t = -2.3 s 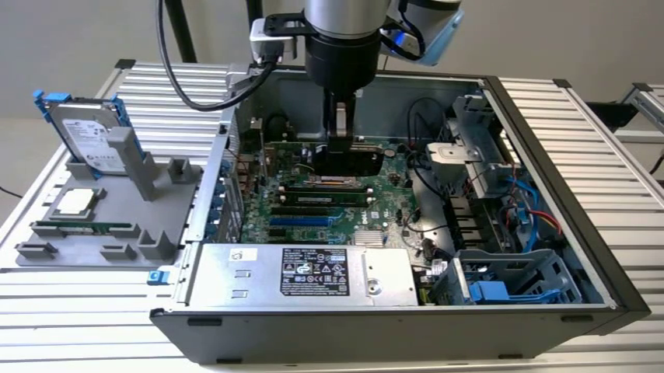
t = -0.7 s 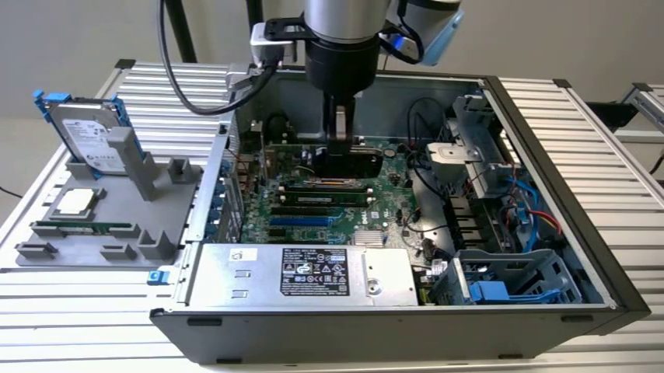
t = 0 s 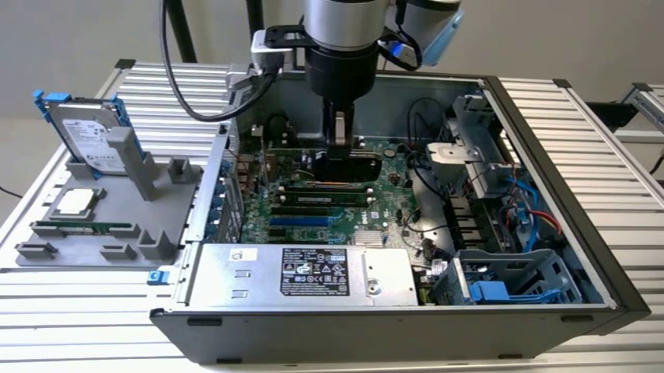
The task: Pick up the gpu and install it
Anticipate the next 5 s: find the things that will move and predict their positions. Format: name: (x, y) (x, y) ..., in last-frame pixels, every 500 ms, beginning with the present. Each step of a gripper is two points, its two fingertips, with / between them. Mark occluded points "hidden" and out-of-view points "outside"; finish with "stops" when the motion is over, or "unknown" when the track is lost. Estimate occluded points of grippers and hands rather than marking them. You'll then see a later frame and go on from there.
graphics card with black cooler: (321, 164) (320, 166) (319, 168) (316, 169) (315, 171) (315, 173) (315, 175) (315, 176) stops
gripper: (332, 162)/(332, 162) (332, 164)/(332, 164) (329, 165)/(329, 165) (326, 166)/(326, 166) (326, 169)/(326, 169) (326, 171)/(326, 171) (326, 171)/(326, 171) (326, 174)/(326, 174) stops

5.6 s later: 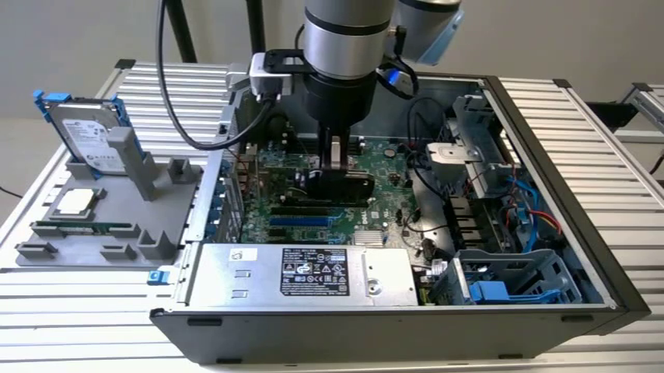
graphics card with black cooler: (314, 183) (314, 185) (314, 187) (314, 189) (312, 191) (310, 193) (307, 195) (303, 196) (298, 197) stops
gripper: (325, 181)/(325, 181) (325, 184)/(325, 184) (325, 185)/(325, 185) (325, 186)/(325, 186) (323, 188)/(323, 188) (321, 191)/(321, 191) (318, 192)/(318, 192) (314, 193)/(314, 193) (310, 194)/(310, 194) stops

